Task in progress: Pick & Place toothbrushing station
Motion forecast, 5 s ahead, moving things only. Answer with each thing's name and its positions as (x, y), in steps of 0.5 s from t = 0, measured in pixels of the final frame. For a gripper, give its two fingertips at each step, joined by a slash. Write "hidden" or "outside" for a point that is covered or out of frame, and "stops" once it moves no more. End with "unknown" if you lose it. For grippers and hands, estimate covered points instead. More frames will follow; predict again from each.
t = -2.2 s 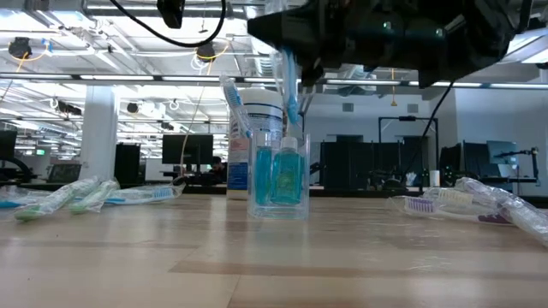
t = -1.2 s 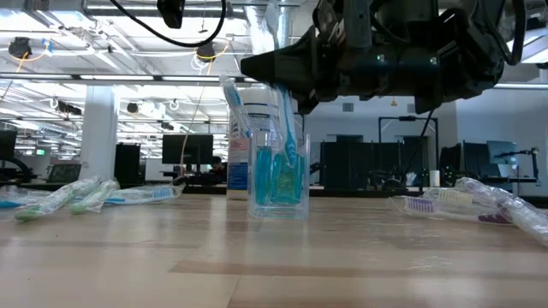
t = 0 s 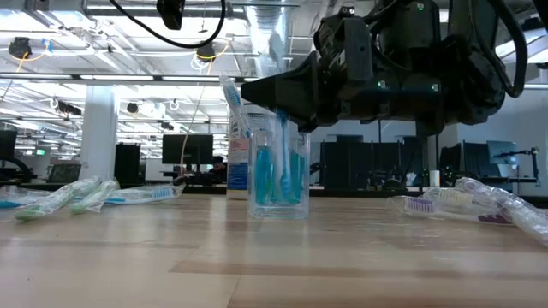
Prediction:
wrapped blue toothbrush: (280, 112) (285, 118) (289, 122) (290, 125) (294, 127) (306, 123) stops
robot's right gripper: (240, 93)/(240, 94) (242, 89)/(240, 95) (243, 78)/(240, 92) (249, 57)/(244, 73) (272, 13)/(265, 32) (293, 7)/(284, 26) outside/(330, 21) (417, 26)/(396, 49) (470, 73)/(457, 94) (484, 95)/(478, 113) (492, 149)/(493, 159)

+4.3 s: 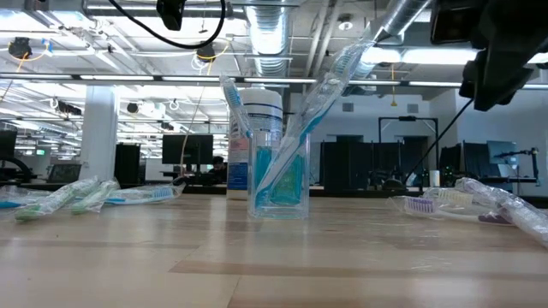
wrapped purple and white toothbrush: (513, 209) (513, 209) (513, 209) (513, 209) (513, 209) (512, 209) (507, 208) (502, 208) (493, 185) (495, 169) (485, 149)
robot's right gripper: (489, 93)/(481, 111) (501, 123)/(498, 137) (484, 162)/(488, 174) (482, 157)/(488, 172) (501, 160)/(507, 176) (500, 196)/(506, 208) (487, 200)/(492, 209) (485, 209)/(485, 209) (488, 181)/(488, 181) (490, 163)/(490, 163) (474, 120)/(474, 120)

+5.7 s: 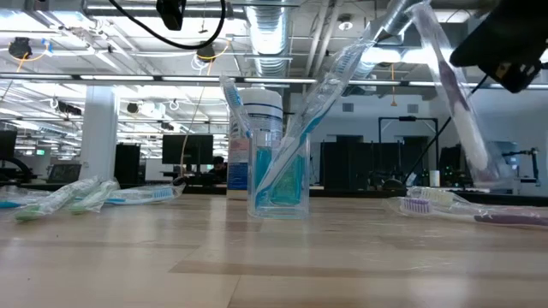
wrapped purple and white toothbrush: (453, 90) (435, 51) hidden hidden hidden hidden hidden hidden hidden hidden (261, 210)
robot's right gripper: (452, 64)/(452, 64) (438, 21)/(438, 21) outside outside outside outside outside outside outside outside outside

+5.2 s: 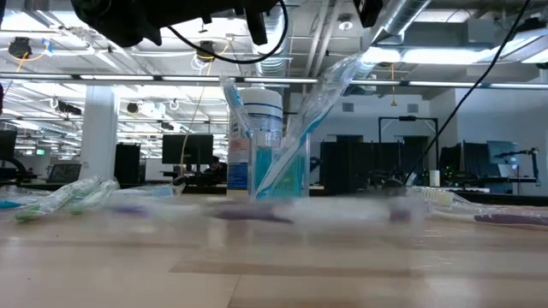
wrapped purple and white toothbrush: (261, 210) (176, 252) (176, 252) (176, 252) (176, 252) (176, 252) (176, 252) (176, 252) (176, 252) (176, 252) (190, 247)
robot's left gripper: outside outside outside outside outside outside outside (29, 46)/outside outside outside outside

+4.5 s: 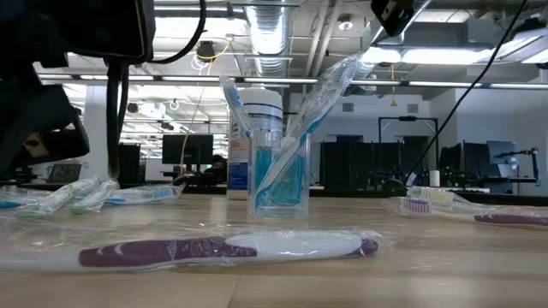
wrapped purple and white toothbrush: (176, 252) (190, 247) (214, 241) (249, 52) hidden hidden hidden hidden hidden hidden hidden
robot's left gripper: outside outside outside (23, 86)/(9, 64) outside outside outside outside outside stops

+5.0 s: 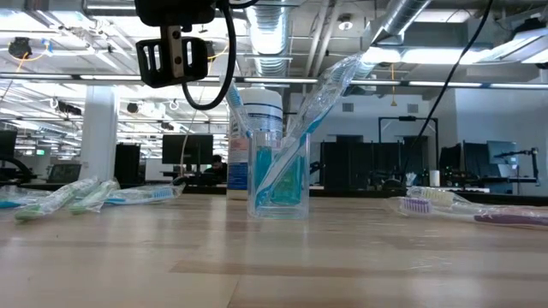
robot's right gripper: outside outside outside (353, 1)/(326, 7) (335, 9)/(315, 13) (322, 3)/(307, 8) outside/(312, 1) outside outside outside outside

